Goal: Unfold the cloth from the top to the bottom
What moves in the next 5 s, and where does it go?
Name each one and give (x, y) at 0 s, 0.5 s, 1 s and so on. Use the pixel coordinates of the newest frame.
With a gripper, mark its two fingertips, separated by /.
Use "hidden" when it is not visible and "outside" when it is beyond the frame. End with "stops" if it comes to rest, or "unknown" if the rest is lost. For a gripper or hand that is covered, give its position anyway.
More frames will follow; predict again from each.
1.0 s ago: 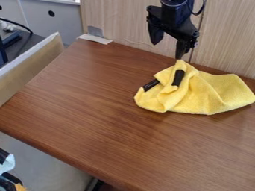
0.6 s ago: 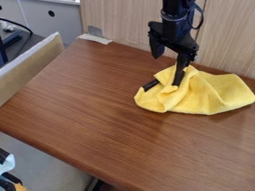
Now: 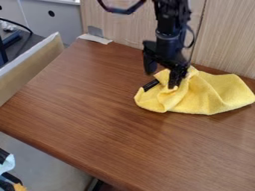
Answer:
yellow cloth: (195, 91) (195, 91) (194, 91) (194, 91) (194, 91) (194, 92) (195, 96) (194, 100) (190, 107) (188, 111) (188, 112)
black robot gripper: (149, 74)/(171, 89) (144, 85)/(164, 97) (148, 93)/(158, 99) (157, 90)/(162, 93) (166, 82)/(171, 85) (174, 81)/(178, 84) (175, 107)/(178, 111) (172, 132)/(175, 136) (153, 148)/(155, 152) (141, 149)/(143, 155) (147, 134)/(151, 150)

